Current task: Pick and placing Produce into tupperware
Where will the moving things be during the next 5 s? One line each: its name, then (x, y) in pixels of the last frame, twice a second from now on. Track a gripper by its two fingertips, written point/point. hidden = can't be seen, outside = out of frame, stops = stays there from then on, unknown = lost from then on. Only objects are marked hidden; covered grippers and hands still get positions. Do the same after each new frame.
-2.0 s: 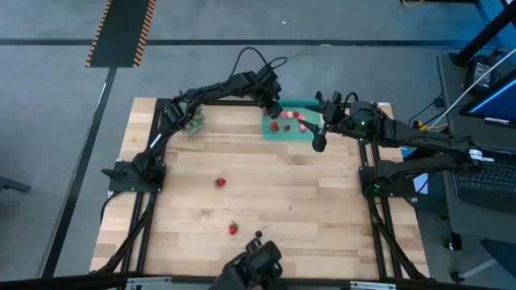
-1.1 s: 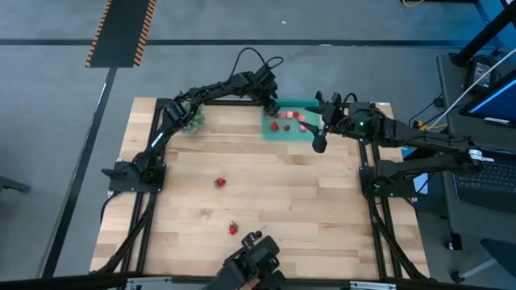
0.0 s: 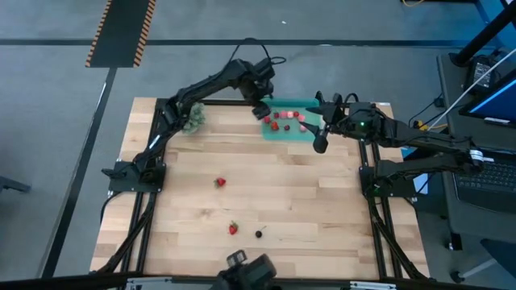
red strawberry: (220, 182) (220, 182) (220, 182) (220, 182) (220, 182) (221, 182) (222, 182) (224, 183) (231, 175) (248, 144) (264, 110)
robot's left gripper: (258, 107)/(262, 114) (239, 121)/(243, 130) (210, 154)/(213, 163) (204, 179)/(208, 187) (213, 182)/(217, 190) (215, 183)/(218, 190) (215, 185)/(217, 189) (217, 186)/(217, 186) (222, 182)/(222, 182) (241, 153)/(241, 153) (256, 114)/(256, 114)
robot's right gripper: (300, 122)/(306, 110) (302, 122)/(307, 110) (302, 122)/(307, 110) (302, 124)/(308, 112) (302, 124)/(308, 112) (302, 124)/(308, 112) (302, 124)/(308, 112) (302, 124)/(308, 112) (302, 124)/(308, 112) (302, 124)/(308, 112) (305, 111)/(311, 97)

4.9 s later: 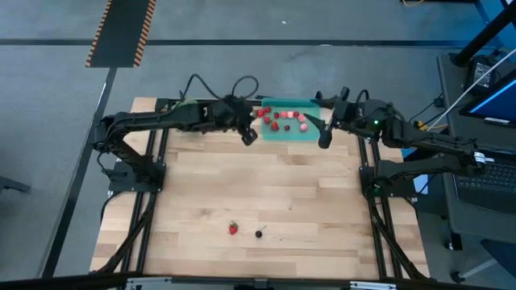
red strawberry: (260, 113) (284, 101) (289, 103) (280, 108) (278, 112) (277, 117) stops
robot's left gripper: (254, 120)/(254, 120) (277, 107)/(277, 107) (284, 109)/(284, 109) (275, 114)/(275, 114) (274, 110)/(276, 113) (257, 103)/(260, 107) (242, 111)/(244, 117) (215, 135)/(217, 142) (199, 168)/(202, 174) (219, 201)/(221, 207) (222, 211)/(224, 216)
robot's right gripper: (304, 115)/(310, 102) (306, 105)/(314, 92) (309, 98)/(317, 85) (309, 101)/(316, 88) (308, 102)/(316, 89) (308, 102)/(316, 89) (308, 103)/(315, 91) (305, 110)/(311, 97) (305, 113)/(310, 100) (306, 122)/(311, 111) (299, 138)/(303, 127)

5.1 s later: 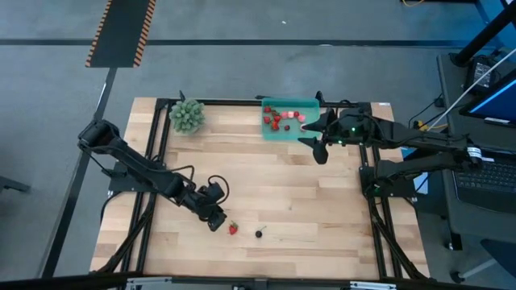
red strawberry: (233, 229) (233, 229) (233, 229) (233, 229) (233, 229) (233, 229) (233, 229) (243, 221) (255, 208) (270, 147) (275, 120)
robot's left gripper: (223, 212)/(226, 217) (226, 221)/(230, 227) (230, 218)/(234, 225) (231, 217)/(235, 224) (231, 218)/(235, 224) (232, 219)/(235, 223) (233, 221)/(234, 222) (238, 223)/(238, 223) (253, 203)/(253, 203) (266, 144)/(266, 144) (275, 116)/(275, 116)
robot's right gripper: (298, 139)/(302, 128) (298, 140)/(302, 128) (298, 140)/(302, 129) (298, 140)/(302, 129) (298, 140)/(302, 129) (298, 140)/(302, 129) (299, 141)/(302, 129) (299, 141)/(302, 129) (294, 131)/(298, 119) (296, 123)/(300, 108) (298, 113)/(304, 98)

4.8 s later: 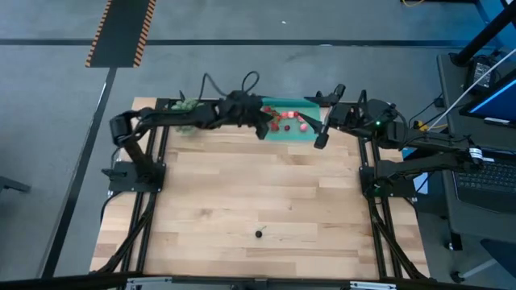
robot's left gripper: (272, 119)/(272, 119) (278, 106)/(278, 106) (273, 107)/(273, 107) (272, 108)/(272, 108) (271, 107)/(273, 109) (273, 107)/(277, 112) (254, 119)/(256, 125) (236, 131)/(237, 139) (216, 133)/(218, 142) (216, 141)/(218, 149) (213, 150)/(216, 158)
robot's right gripper: (298, 113)/(304, 98) (298, 116)/(303, 102) (297, 118)/(302, 104) (297, 120)/(301, 106) (297, 120)/(301, 106) (297, 121)/(301, 107) (297, 122)/(301, 108) (295, 140)/(296, 126) (287, 180)/(285, 166) (287, 216)/(281, 203) (278, 233)/(272, 221)

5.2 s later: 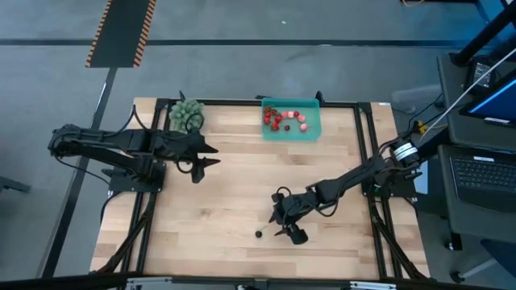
dark cherry: (259, 234) (259, 234) (259, 234) (259, 234) (259, 234) (257, 232) (256, 229) (255, 229) (252, 242) (248, 246) (250, 246)
robot's right gripper: (276, 235)/(270, 223) (269, 238)/(264, 226) (267, 233)/(263, 222) (268, 235)/(264, 226) (268, 235)/(265, 227) (266, 232)/(265, 228) (264, 228)/(264, 228) (261, 221)/(261, 221) (264, 215)/(263, 214) (260, 229)/(256, 217) (255, 248)/(248, 234)

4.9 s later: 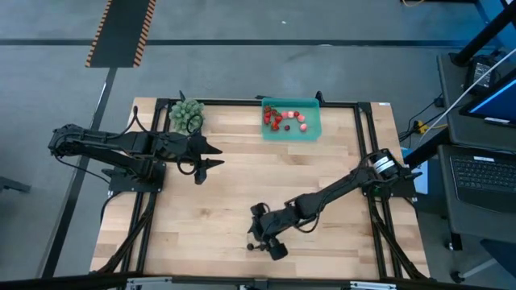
robot's right gripper: (255, 247)/(249, 233) (252, 259)/(244, 245) (252, 256)/(245, 243) (251, 253)/(244, 240) (251, 252)/(245, 242) (249, 250)/(246, 244) (245, 240)/(243, 234) (256, 221)/(254, 215) (274, 193)/(272, 186) (276, 129)/(276, 123) (284, 109)/(286, 105)

